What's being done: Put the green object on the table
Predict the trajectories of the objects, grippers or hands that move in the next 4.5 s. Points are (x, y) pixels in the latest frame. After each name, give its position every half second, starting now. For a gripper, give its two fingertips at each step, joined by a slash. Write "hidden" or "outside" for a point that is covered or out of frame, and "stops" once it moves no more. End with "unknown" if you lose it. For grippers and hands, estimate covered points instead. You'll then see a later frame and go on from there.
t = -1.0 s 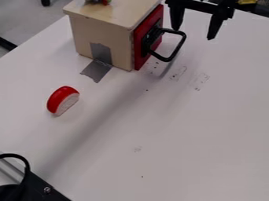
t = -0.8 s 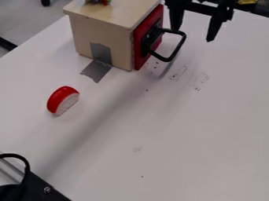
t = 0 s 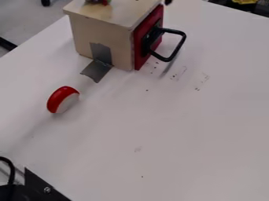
green plush toy: (98, 0) (98, 0) (98, 0) (97, 0) hidden hidden (137, 9) (189, 35) (217, 64) (211, 80)
black robot gripper: (135, 0)/(167, 5) outside outside outside (82, 1)/(98, 6) (92, 5)/(107, 9) (127, 18)/(143, 23) (177, 46)/(195, 52) (203, 69)/(226, 77) (197, 72)/(228, 82)

